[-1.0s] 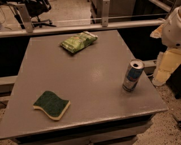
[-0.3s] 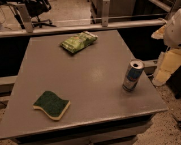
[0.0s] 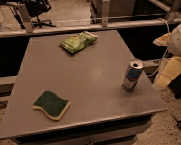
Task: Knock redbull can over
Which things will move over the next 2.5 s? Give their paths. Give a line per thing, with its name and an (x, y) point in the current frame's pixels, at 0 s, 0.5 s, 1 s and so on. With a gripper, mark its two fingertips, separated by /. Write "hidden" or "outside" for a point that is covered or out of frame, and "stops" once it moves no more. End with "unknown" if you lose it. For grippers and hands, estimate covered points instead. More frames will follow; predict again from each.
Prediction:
blue and silver Red Bull can: (133, 75) (133, 75) (125, 77) (112, 81) (97, 77) (91, 66)
robot gripper: (154, 42)/(156, 88) (147, 50)/(147, 93) (131, 53)/(128, 94) (110, 53)/(104, 91) (96, 50)/(88, 86) (109, 44)/(102, 79)

